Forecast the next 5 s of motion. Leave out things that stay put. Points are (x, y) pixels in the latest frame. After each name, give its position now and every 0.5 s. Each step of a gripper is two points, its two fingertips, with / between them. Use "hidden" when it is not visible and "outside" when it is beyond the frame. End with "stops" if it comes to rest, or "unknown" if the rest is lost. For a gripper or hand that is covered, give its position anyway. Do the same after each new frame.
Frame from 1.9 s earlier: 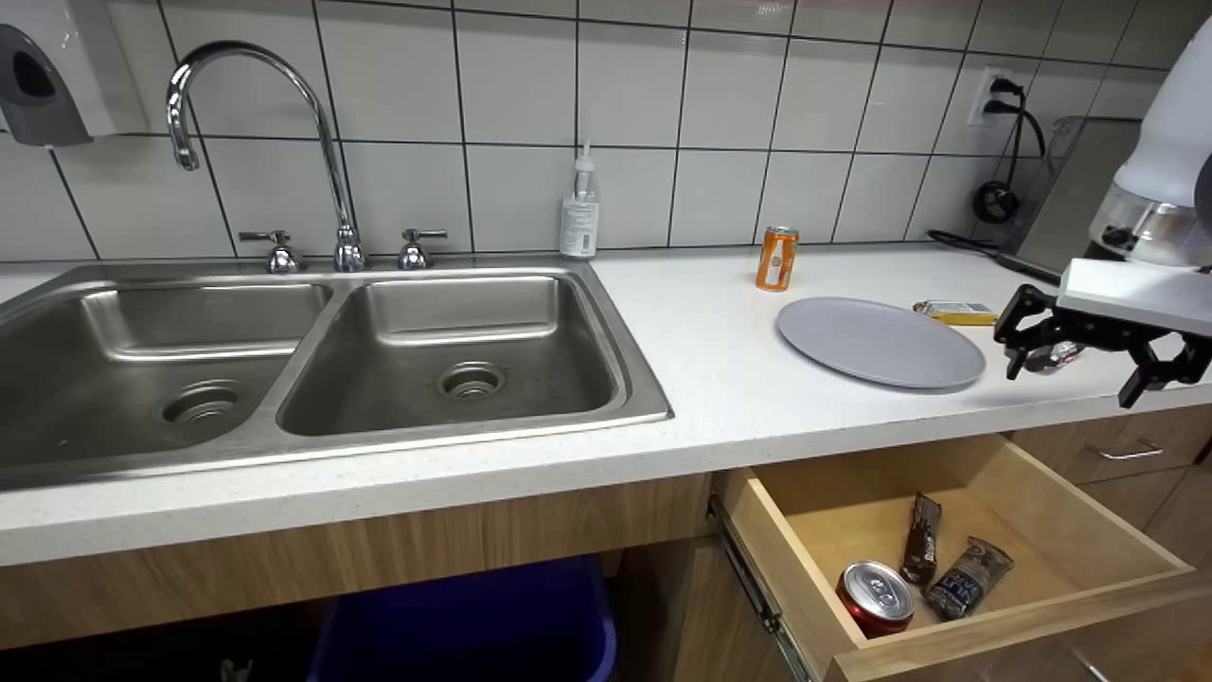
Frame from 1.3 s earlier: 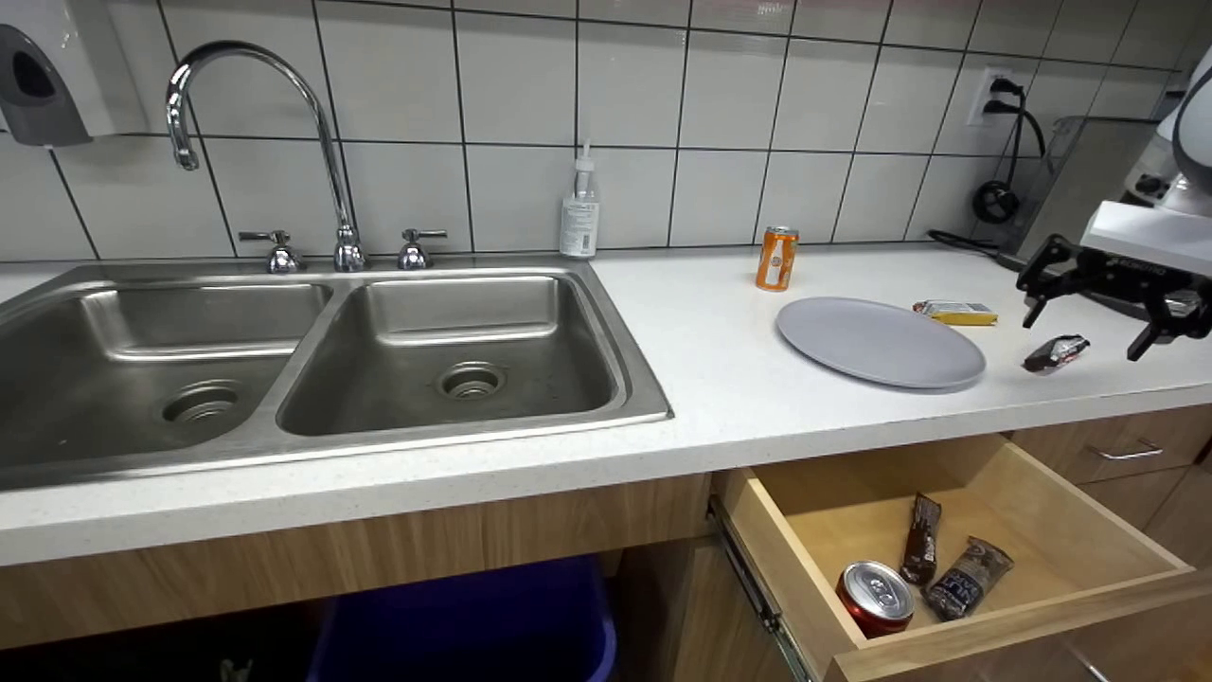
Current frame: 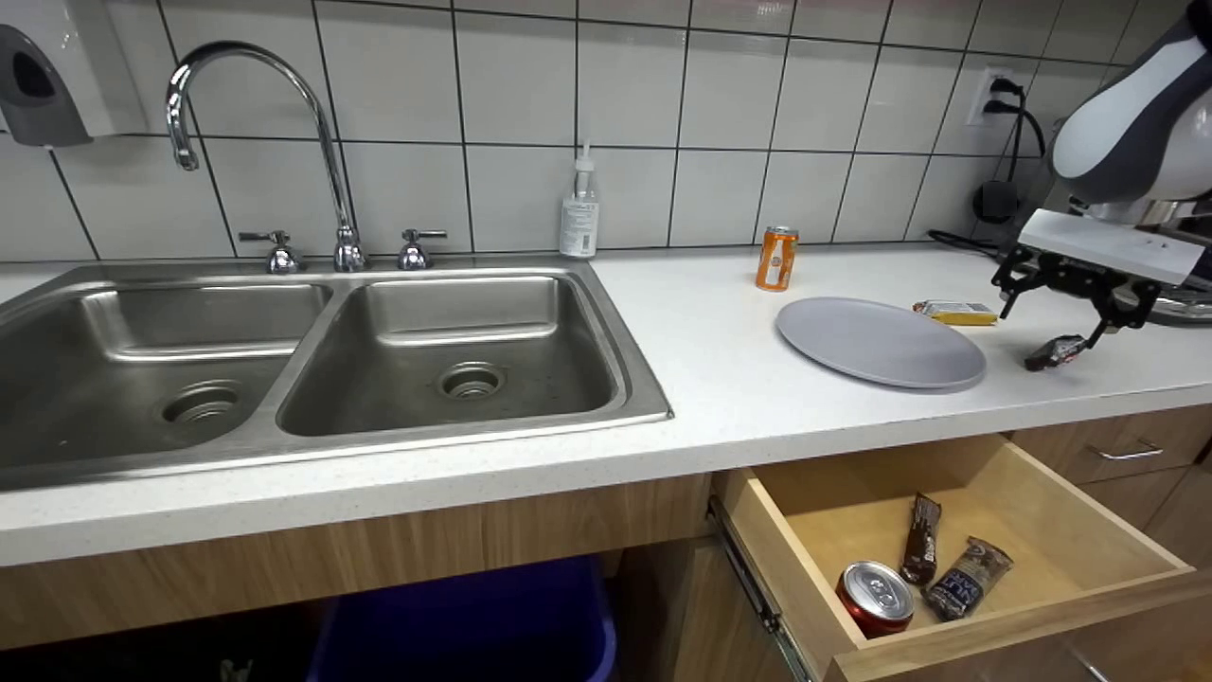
dark brown snack bar: (1055, 352) (1055, 352) (1055, 352) (1046, 349) (1046, 349) (1055, 343) (1067, 335) (1079, 350) (1083, 382) (1077, 416) (1062, 432)
gripper: (1088, 343)/(1008, 319) (1084, 350)/(1007, 326) (1087, 359)/(1010, 336) (1062, 359)/(1024, 347) (1054, 356)/(1042, 353) (1062, 351)/(1050, 347) (1075, 341)/(1062, 337) (1083, 356)/(1068, 352) (1086, 391)/(1071, 388) (1073, 420)/(1058, 419) (1058, 434)/(1043, 435)

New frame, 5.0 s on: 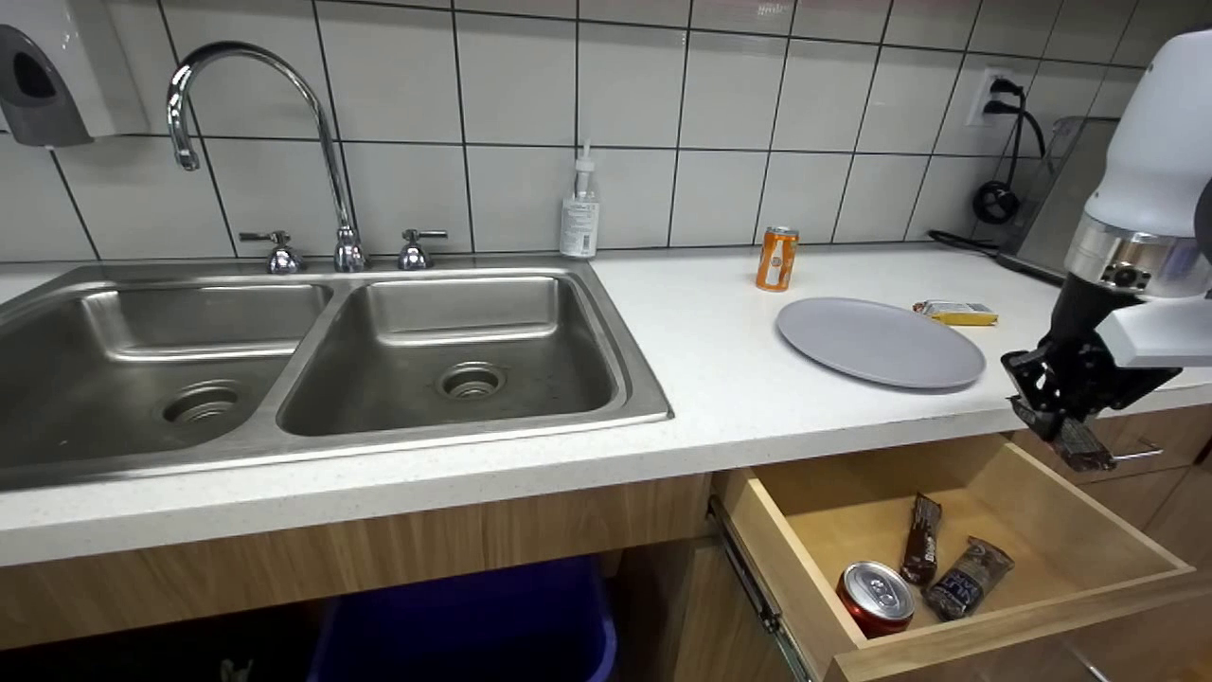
dark brown snack bar: (1062, 432) (1044, 469) (1028, 495) (1014, 512) (998, 520) (979, 528) (959, 537) (949, 542) stops
gripper: (1058, 434)/(1043, 435) (1039, 470)/(1025, 472) (1020, 497)/(1006, 499) (1013, 508)/(999, 511) (1035, 498)/(977, 508) (1051, 478)/(966, 493) (1052, 444)/(968, 460) (1059, 406)/(975, 413) (1043, 362)/(960, 360) (1028, 323)/(948, 317) (1011, 311)/(935, 301)

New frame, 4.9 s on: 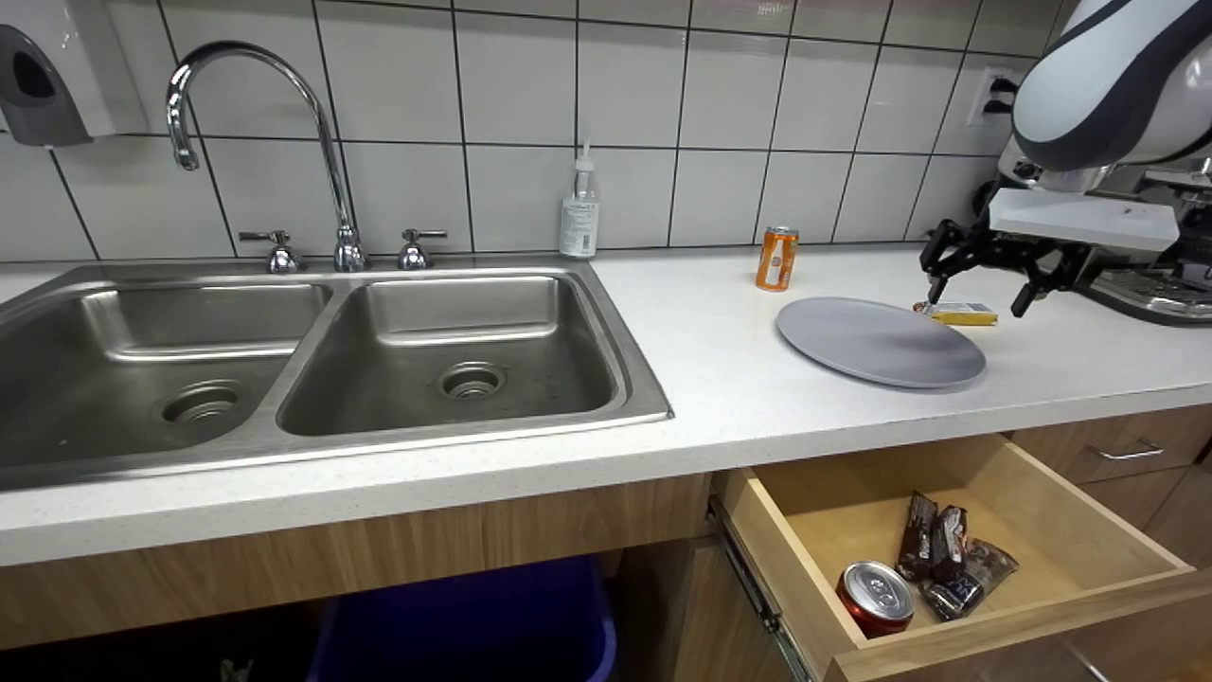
gripper: (1012, 311)/(936, 302) (1008, 310)/(933, 296) (1009, 313)/(938, 294) (1013, 313)/(945, 292) (1011, 311)/(947, 291) (995, 314)/(936, 293) (985, 321)/(929, 300) (975, 323)/(923, 303) (958, 321)/(934, 312) (955, 320)/(931, 311) (958, 309)/(934, 299)

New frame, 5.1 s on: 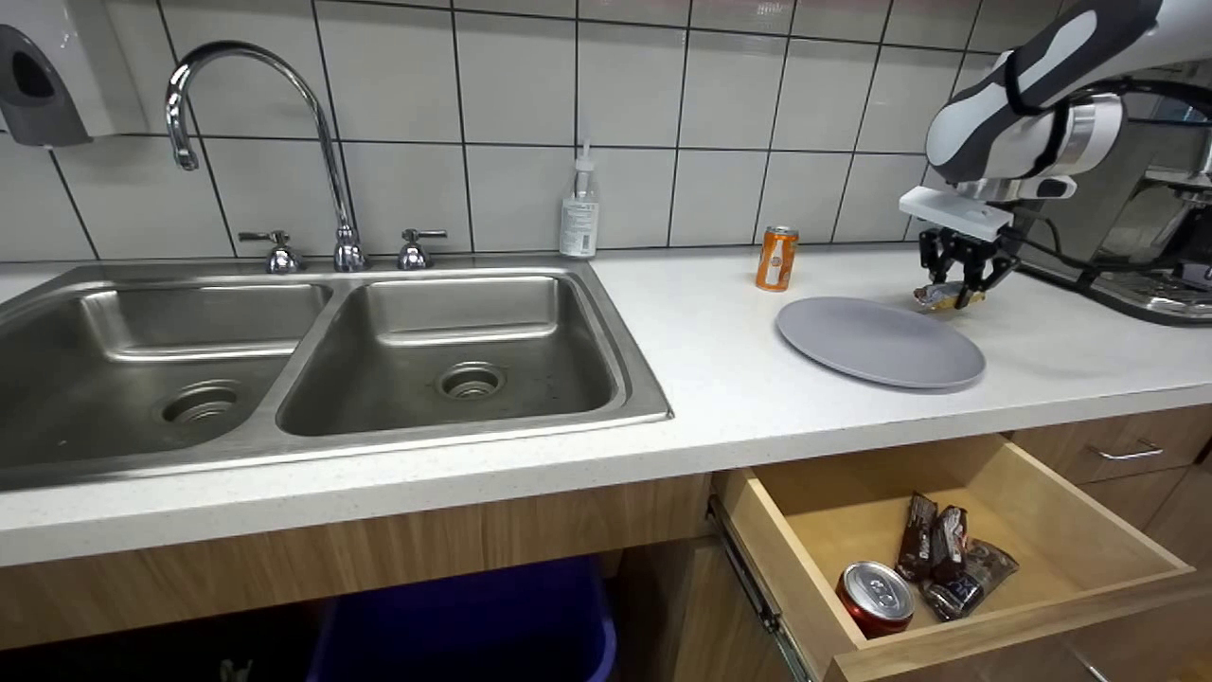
yellow and silver snack bar: (947, 296) (953, 303) (965, 312) (993, 342) (1028, 385) (1044, 425) (1048, 464) (1052, 504) (1047, 533) (1029, 593) (1028, 597)
gripper: (962, 307)/(938, 297) (970, 311)/(944, 300) (982, 323)/(952, 312) (1001, 344)/(966, 334) (1033, 387)/(992, 378) (1071, 430)/(1024, 423) (1070, 468)/(1021, 462) (1061, 499)/(1011, 492) (1057, 517)/(1007, 511) (1068, 515)/(975, 505) (1074, 519)/(965, 508)

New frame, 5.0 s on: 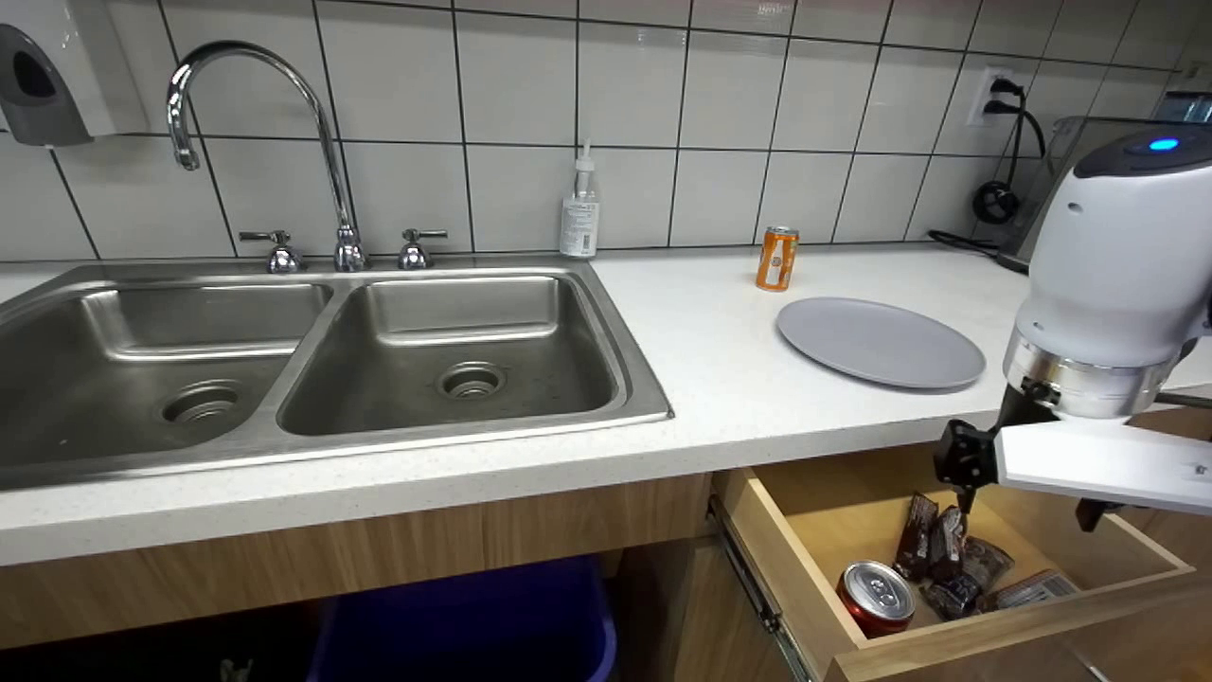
gripper: (1074, 519)/(965, 508) (1110, 549)/(994, 540) (1100, 544)/(990, 541) (1112, 553)/(1004, 554) (1210, 540)/(1090, 551) outside/(1188, 581) outside/(1202, 605) outside/(1195, 635) outside/(1175, 651) outside/(1149, 652) outside/(1125, 650)

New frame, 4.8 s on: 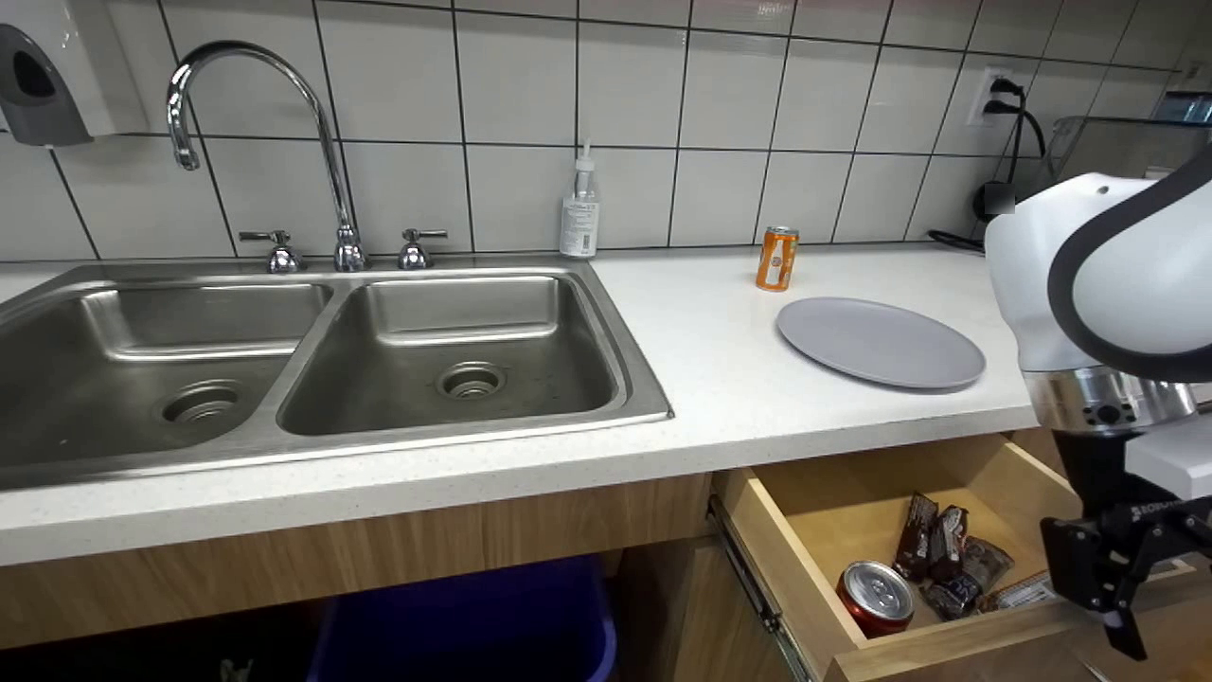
dark brown snack bar: (949, 542) (936, 531) (918, 516) (904, 503) (892, 491) (879, 478) (868, 468) hidden hidden hidden hidden
yellow and silver snack bar: (1028, 597) (1013, 583) (991, 564) (972, 547) hidden hidden hidden hidden hidden hidden hidden
wooden drawer with metal handle: (962, 565) (954, 561) (941, 555) (929, 549) (917, 540) (904, 530) (891, 520) (880, 512) stops
gripper: outside/(1135, 652) (1203, 602)/(1110, 640) (1141, 564)/(1062, 603) (1112, 548)/(1034, 583) (1088, 533)/(1012, 565) (1062, 518)/(988, 548) (1035, 505)/(962, 532) (1011, 488)/(938, 512) (1002, 481)/(929, 504) (1013, 481)/(941, 506) (1050, 464)/(976, 490)

